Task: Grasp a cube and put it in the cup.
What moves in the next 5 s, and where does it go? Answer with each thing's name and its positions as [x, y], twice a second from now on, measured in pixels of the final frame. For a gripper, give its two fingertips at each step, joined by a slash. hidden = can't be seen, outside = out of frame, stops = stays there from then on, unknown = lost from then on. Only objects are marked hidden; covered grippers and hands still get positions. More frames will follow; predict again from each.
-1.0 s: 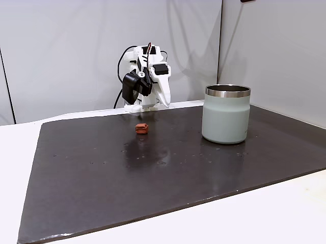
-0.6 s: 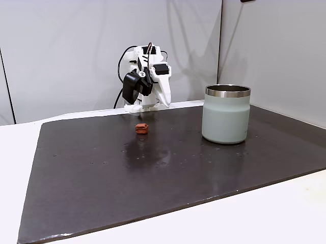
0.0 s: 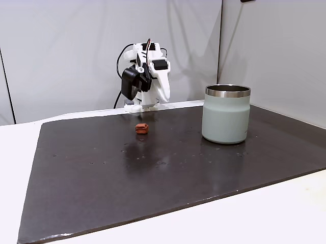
small red-orange cube: [142, 129] [142, 129] [142, 129] [142, 129] [142, 129] [142, 129] [142, 129] [142, 129] [142, 129] [142, 129] [145, 120]
white robot gripper: [167, 102]/[165, 100] [157, 77]/[156, 76] [144, 70]/[144, 69] [140, 82]/[140, 80] [139, 92]/[140, 90] [135, 103]/[139, 99] [132, 114]/[138, 109] [132, 124]/[138, 117] [137, 129]/[140, 122] [141, 135]/[142, 128] [145, 126]/[145, 119]

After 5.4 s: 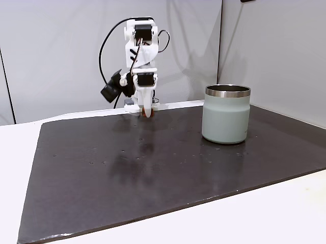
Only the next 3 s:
small red-orange cube: [148, 112] [158, 74] [171, 58] [198, 54] [219, 60] [227, 67] hidden
white robot gripper: [148, 117]/[147, 111] [160, 77]/[157, 75] [173, 59]/[169, 59] [202, 54]/[195, 56] [224, 61]/[215, 61] [233, 68]/[222, 67] [237, 67]/[224, 72]

